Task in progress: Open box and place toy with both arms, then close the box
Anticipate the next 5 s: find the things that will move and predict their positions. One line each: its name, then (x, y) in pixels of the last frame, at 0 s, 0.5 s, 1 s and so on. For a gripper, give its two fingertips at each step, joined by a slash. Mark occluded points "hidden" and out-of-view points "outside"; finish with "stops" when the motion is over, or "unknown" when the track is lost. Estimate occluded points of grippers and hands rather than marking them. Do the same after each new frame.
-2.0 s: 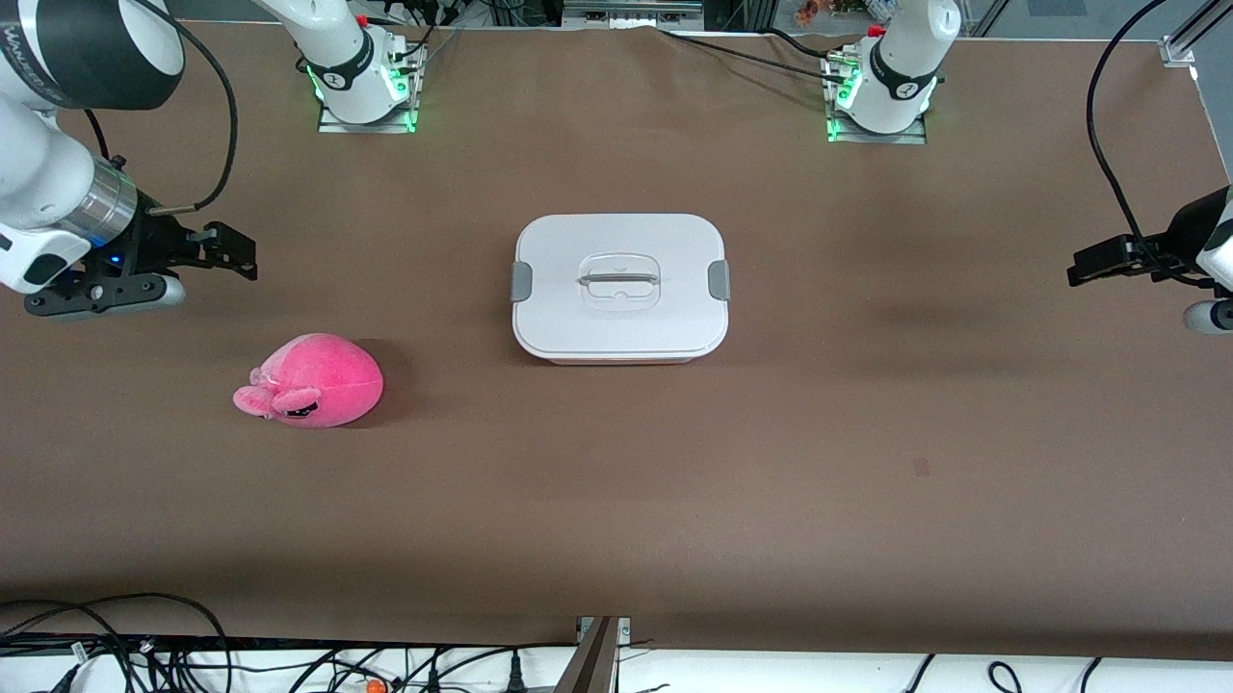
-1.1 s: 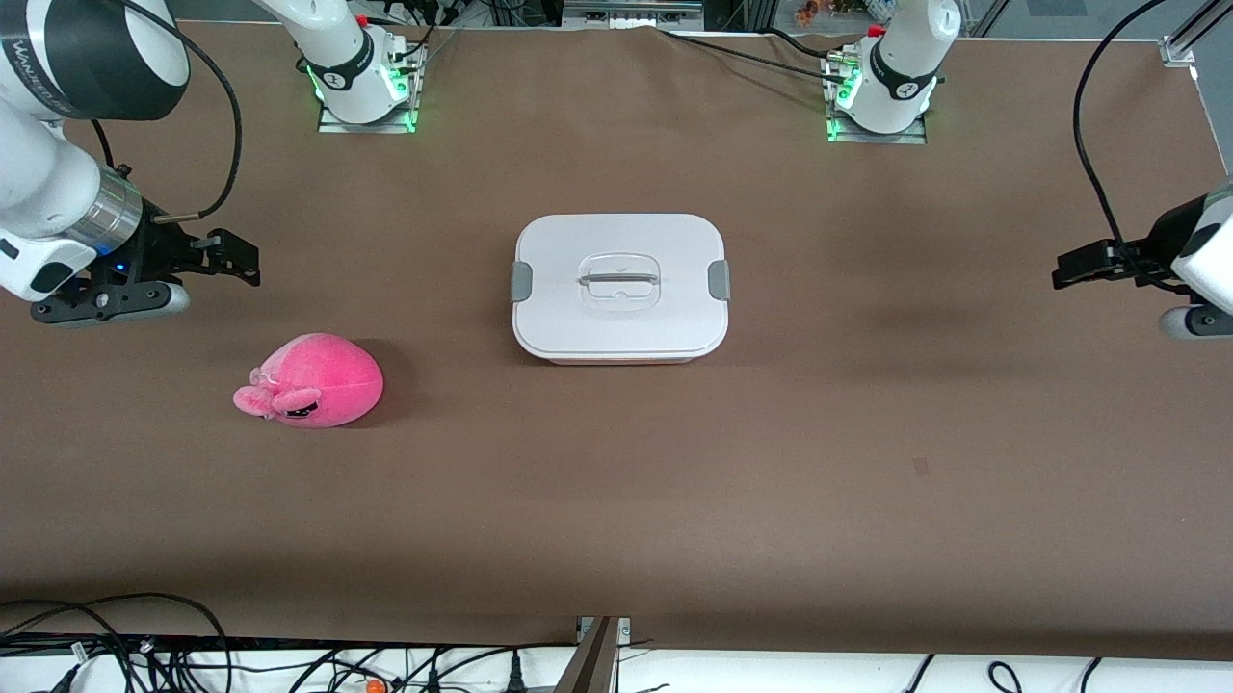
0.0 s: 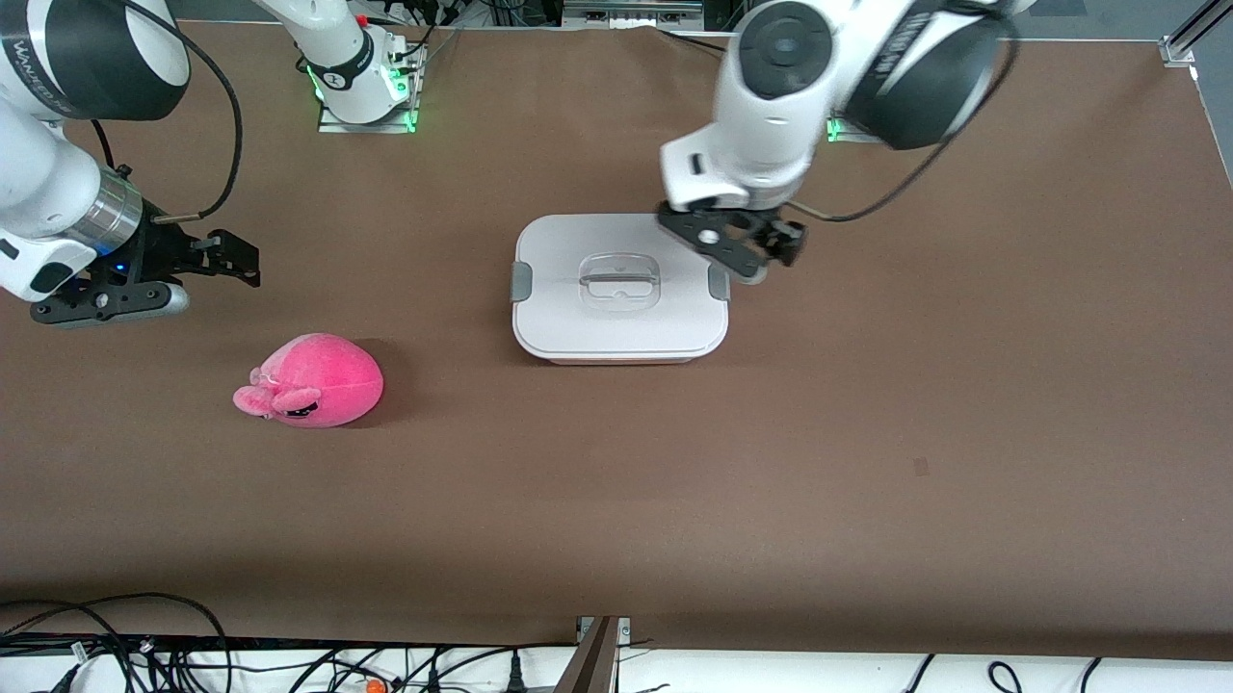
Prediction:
white box lid with grey clips: (620, 285) (620, 285) (620, 285) (620, 285) (620, 285) (620, 286) (621, 287) (647, 297) (755, 361) (894, 372) (1032, 383)
robot's left gripper: (706, 222)/(763, 258) (614, 207)/(651, 253) (609, 209)/(627, 261) (605, 244)/(616, 295) (606, 245)/(615, 295) (614, 269)/(616, 285) (615, 276)/(615, 280) (626, 263)/(627, 267) (784, 358)/(787, 362) (942, 398)/(946, 402) (1088, 376)/(1093, 380)
robot's right gripper: (183, 290)/(254, 281) (186, 291)/(257, 281) (185, 291)/(256, 281) (185, 291)/(256, 281) (187, 292)/(258, 283) (187, 308)/(256, 298) (172, 308)/(242, 297) (143, 275)/(217, 265) (218, 343)/(280, 332) (246, 367)/(303, 356) (258, 384)/(313, 374)

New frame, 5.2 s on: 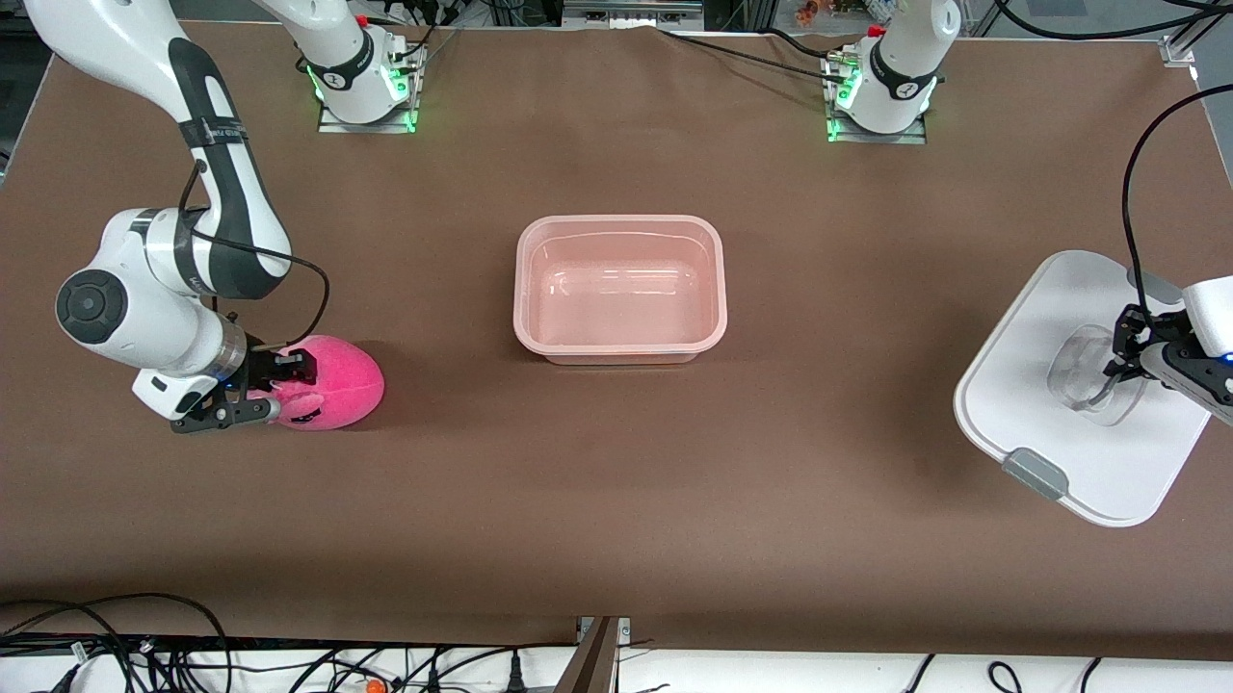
white box lid with grey clips: (1085, 387) (1083, 381) (1083, 369) (1079, 362) (1079, 362) (1079, 362) (1079, 362) (1079, 362) (1077, 360) (1020, 354) (951, 347)
pink plush toy: (316, 381) (324, 381) (365, 359) (448, 298) (532, 254) (557, 262) (574, 280) (596, 300) (618, 304) (627, 304) (632, 304)
robot's left gripper: (1111, 370)/(1116, 374) (1104, 362)/(1109, 365) (1108, 356)/(1113, 358) (1102, 350)/(1107, 352) (1102, 350)/(1107, 352) (1103, 350)/(1108, 352) (1102, 350)/(1107, 352) (1102, 350)/(1107, 352) (1101, 348)/(1106, 351) (1095, 345)/(1100, 347) (1014, 341)/(1019, 344)
robot's right gripper: (270, 385)/(310, 377) (291, 384)/(296, 383) (325, 360)/(329, 359) (436, 285)/(440, 282) (545, 222)/(548, 219) (567, 245)/(569, 241) (590, 268)/(591, 265) (604, 290)/(605, 287) (633, 304)/(648, 284) (637, 300)/(683, 267) (472, 296)/(544, 274)

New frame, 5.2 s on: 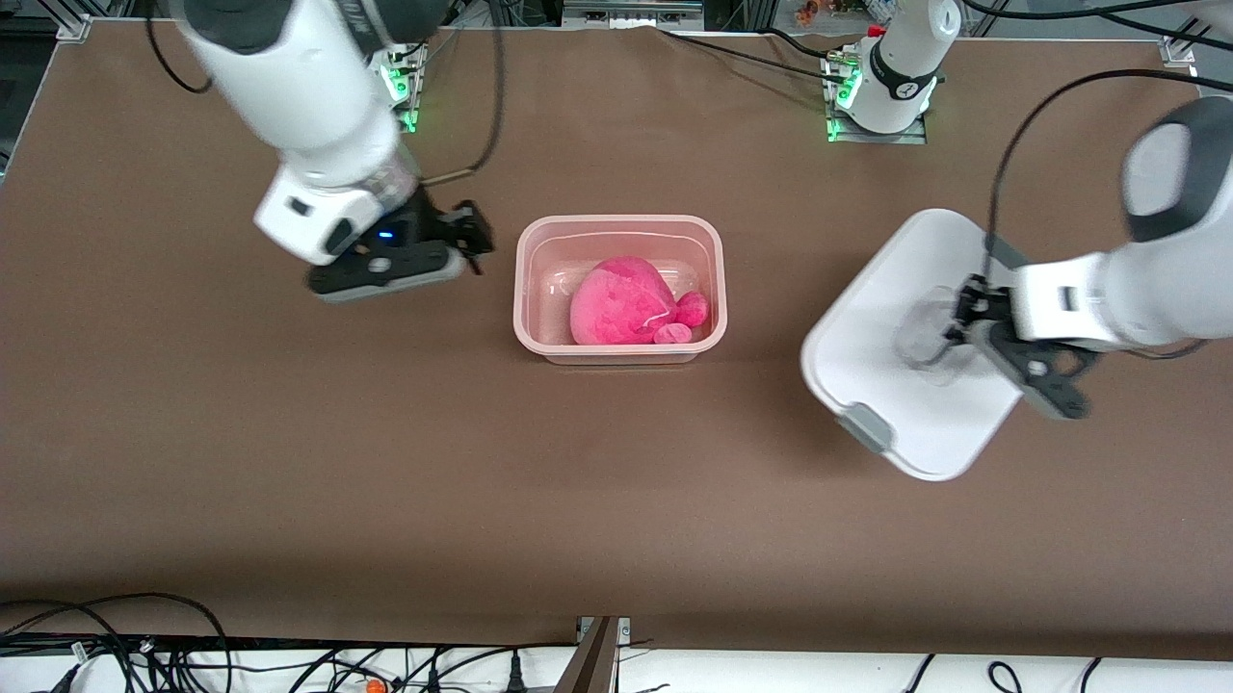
white box lid with grey clips: (925, 345) (822, 316) (720, 288) (638, 267) (624, 273) (622, 281) stops
robot's left gripper: (947, 332)/(951, 336) (782, 289)/(785, 293) (675, 251)/(676, 256) (633, 252)/(634, 256) (622, 258)/(622, 262) (619, 270)/(620, 274) (619, 271)/(620, 276) (619, 273)/(619, 277) (619, 274)/(619, 278) (617, 272)/(618, 288) (612, 254)/(622, 308)
robot's right gripper: (396, 284)/(472, 269) (272, 241)/(345, 237) (228, 243)/(299, 242) (207, 239)/(281, 238) (198, 240)/(273, 240) (189, 241)/(265, 240) stops

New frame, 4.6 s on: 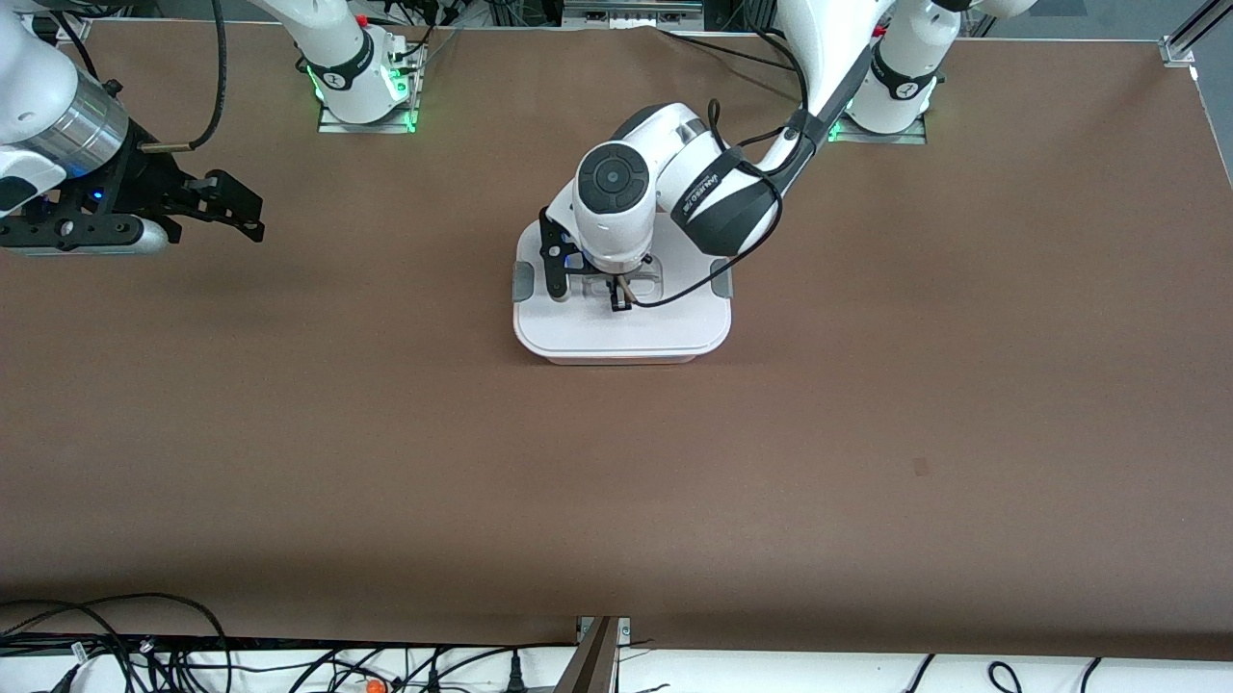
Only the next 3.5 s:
robot's left gripper: (616, 271)/(618, 292) (616, 253)/(626, 309) (687, 302)/(715, 360) (809, 352)/(854, 406) (994, 375)/(1066, 420) (1071, 307)/(1161, 322) (1062, 262)/(1144, 261) (1050, 265)/(1126, 263)

